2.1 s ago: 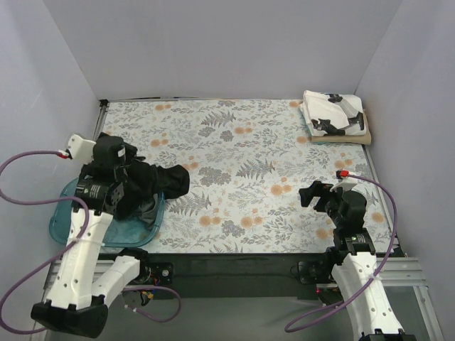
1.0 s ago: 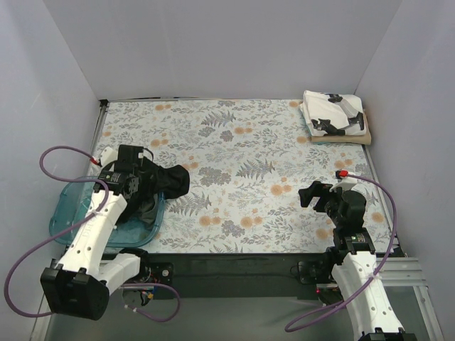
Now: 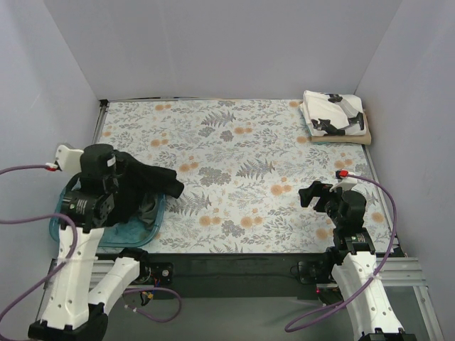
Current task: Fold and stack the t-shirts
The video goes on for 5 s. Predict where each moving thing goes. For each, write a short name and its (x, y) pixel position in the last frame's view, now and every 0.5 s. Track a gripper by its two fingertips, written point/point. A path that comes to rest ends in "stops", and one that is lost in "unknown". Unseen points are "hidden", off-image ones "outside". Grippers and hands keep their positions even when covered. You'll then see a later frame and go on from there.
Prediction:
black t-shirt: (127, 185) (109, 169) (169, 131) (249, 134) (247, 190) (247, 190) (247, 190) (247, 190) (247, 190) (260, 183) (262, 186)
robot's left gripper: (117, 159)/(118, 157) (91, 107)/(91, 105) (168, 72)/(168, 71) (261, 91)/(262, 91) (190, 152)/(208, 141) (190, 201)/(208, 191) (189, 218)/(209, 207) (188, 222)/(208, 211) (188, 223)/(208, 211) (190, 221)/(209, 210) (214, 217)/(226, 210)
robot's right gripper: (300, 189)/(321, 191) (301, 189)/(322, 191) (302, 189)/(324, 191) (303, 190)/(324, 194) (305, 188)/(325, 195) (286, 199)/(305, 201) (267, 192)/(284, 190) (263, 193)/(273, 193) (269, 193)/(269, 193) (285, 139)/(285, 139) (303, 151)/(303, 151)

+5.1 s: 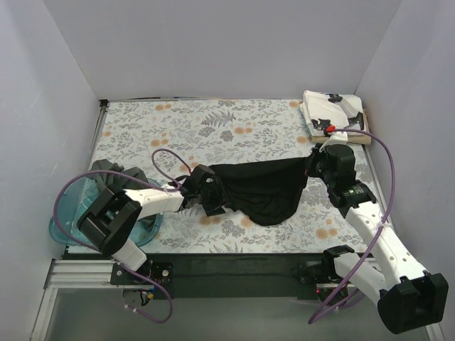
black t-shirt: (262, 186) (269, 186) (254, 164) (254, 159) (240, 180) (241, 185) stops
robot's left gripper: (225, 211)/(235, 205) (224, 196)/(225, 195) (171, 140)/(172, 139) (129, 129)/(130, 128) (166, 131)/(175, 125) (181, 146)/(200, 134) (174, 189)/(194, 175) (176, 202)/(194, 187) (177, 202)/(196, 187) (180, 184)/(198, 169) (180, 166)/(194, 154)
robot's right gripper: (306, 159)/(306, 159) (323, 158)/(323, 158) (371, 136)/(371, 136) (392, 132)/(392, 132) (335, 151)/(336, 151) (314, 157)/(338, 161) (268, 206)/(287, 200) (270, 211)/(275, 210) (276, 197)/(276, 197) (303, 181)/(303, 181) (304, 182)/(304, 182)

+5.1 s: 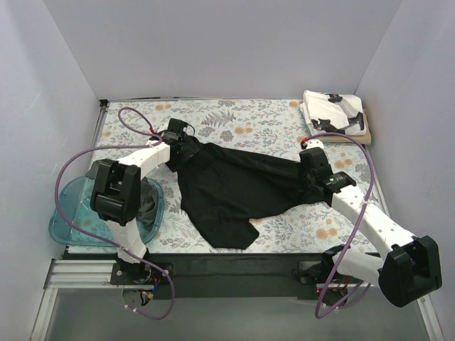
black t-shirt: (240, 188) (239, 187) (239, 186) (239, 183) (233, 172) (229, 160) (229, 171) (232, 189) stops
robot's left gripper: (180, 167)/(195, 154) (181, 152)/(191, 144) (188, 140)/(192, 138) (189, 134)/(190, 133) (173, 106)/(174, 105) (97, 80)/(98, 79) (94, 78)/(95, 77) (176, 109)/(181, 105) (181, 136)/(196, 126) (186, 157)/(202, 147) (187, 169)/(203, 160)
robot's right gripper: (304, 182)/(304, 182) (304, 183)/(304, 183) (303, 183)/(303, 183) (303, 184)/(303, 184) (311, 157)/(311, 157) (361, 113)/(361, 113) (387, 107)/(387, 107) (320, 119)/(320, 119) (297, 133)/(319, 131) (281, 175)/(302, 173) (279, 178)/(300, 177)

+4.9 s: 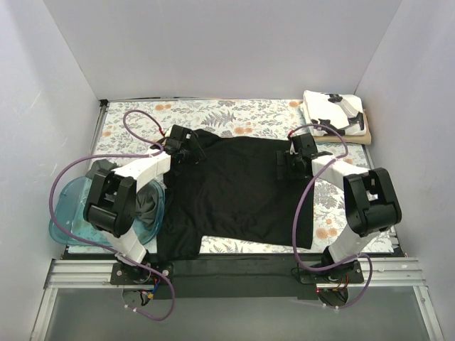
black t-shirt: (233, 192) (240, 182) (242, 170) stops
robot's left gripper: (187, 170)/(203, 160) (189, 161)/(204, 152) (193, 148)/(211, 138) (198, 187)/(221, 177) (175, 240)/(195, 227) (175, 237)/(191, 227) (177, 232)/(184, 228) (185, 224)/(186, 223) (188, 220)/(190, 219) (191, 210)/(192, 209) (189, 208)/(190, 207)
robot's right gripper: (279, 176)/(300, 175) (286, 158)/(307, 158) (291, 144)/(312, 143) (298, 165)/(321, 167) (297, 184)/(320, 186) (296, 186)/(318, 189) (296, 186)/(318, 189) (296, 185)/(319, 187) (301, 197)/(323, 204) (304, 212)/(320, 220) (311, 212)/(313, 213)

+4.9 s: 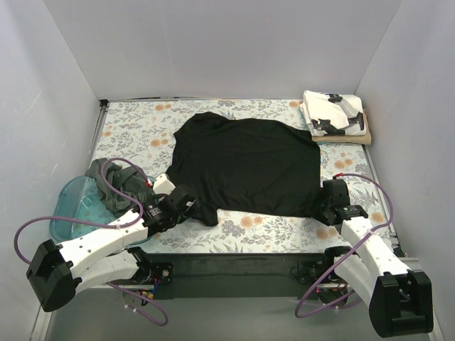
black t-shirt: (243, 167) (244, 166) (241, 156) (247, 160) (255, 178) (250, 201) (248, 207) (248, 206) (249, 208) (250, 213) (250, 216)
robot's left gripper: (190, 209)/(191, 208) (189, 202)/(190, 202) (184, 152)/(185, 151) (163, 108)/(164, 107) (118, 91)/(119, 91) (181, 92)/(182, 91) (199, 133)/(201, 132) (201, 129)/(202, 128) (197, 146)/(198, 146) (194, 161)/(195, 160) (197, 184)/(198, 183)
robot's right gripper: (307, 211)/(316, 216) (312, 212)/(312, 212) (334, 162)/(334, 162) (375, 135)/(375, 135) (422, 132)/(422, 132) (364, 125)/(364, 125) (321, 155)/(321, 155) (319, 150)/(319, 150) (321, 149)/(321, 149) (325, 150)/(325, 150) (326, 151)/(326, 151)

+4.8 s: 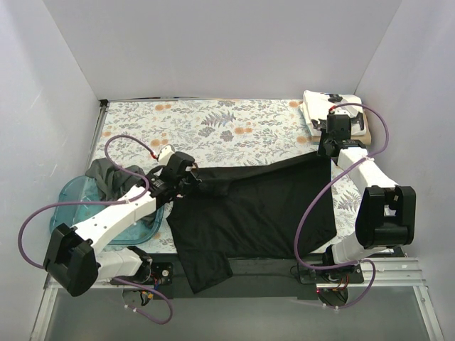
black t-shirt: (251, 216) (249, 217) (248, 217) (248, 217) (247, 210) (245, 196) (245, 188) stops
robot's left gripper: (197, 182)/(198, 181) (196, 202)/(197, 201) (190, 216)/(203, 207) (195, 194)/(215, 183) (191, 186)/(209, 174) (193, 163)/(209, 151) (191, 162)/(208, 149) (191, 204)/(211, 192) (184, 217)/(203, 204) (183, 219)/(201, 205) (179, 221)/(199, 207)
robot's right gripper: (326, 151)/(326, 151) (326, 158)/(326, 158) (322, 175)/(343, 177) (297, 170)/(319, 173) (293, 172)/(313, 175) (293, 157)/(313, 159) (296, 155)/(318, 158) (294, 204)/(314, 211) (303, 211)/(315, 216) (310, 222)/(313, 224) (312, 224)/(322, 231)

